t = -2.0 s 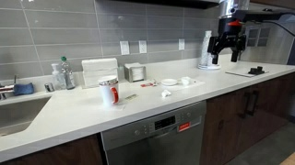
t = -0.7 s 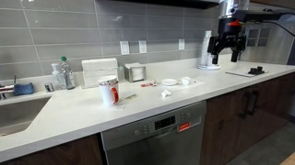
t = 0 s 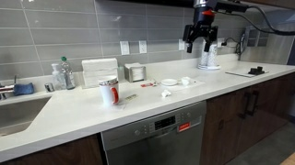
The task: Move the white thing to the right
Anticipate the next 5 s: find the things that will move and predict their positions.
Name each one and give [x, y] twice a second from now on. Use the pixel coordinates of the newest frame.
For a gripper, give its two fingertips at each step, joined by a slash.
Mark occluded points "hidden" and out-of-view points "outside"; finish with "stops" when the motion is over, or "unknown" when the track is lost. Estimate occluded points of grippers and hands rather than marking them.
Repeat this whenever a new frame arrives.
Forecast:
gripper: [205, 52]/[190, 53] [190, 55]/[176, 56] [183, 66]/[169, 68] [179, 74]/[167, 76] [179, 73]/[166, 75] [177, 79]/[165, 82] [173, 84]/[166, 86] [171, 88]/[166, 89] [170, 89]/[165, 90] [167, 90]/[167, 90] [166, 88]/[166, 88]

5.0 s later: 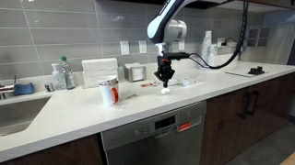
crumpled white paper: [165, 91] [164, 73] [165, 62] [168, 58] [174, 54] [182, 59] [186, 67] [189, 71] [190, 74] [189, 78] [189, 79]
gripper: [166, 88]/[166, 88] [164, 68]/[164, 68] [167, 56]/[167, 56] [168, 55]/[168, 55] [175, 51]/[174, 51] [182, 56]/[182, 56] [186, 64]/[186, 64] [188, 69]/[188, 69] [190, 70]/[190, 70] [190, 72]/[188, 73] [187, 67]/[181, 74]

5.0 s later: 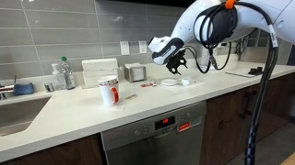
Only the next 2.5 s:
gripper: [187, 67]/[181, 74] [175, 62]/[166, 70] [170, 62]/[160, 68] [168, 65]/[158, 70] [166, 72]/[155, 76] [164, 78]/[153, 81]

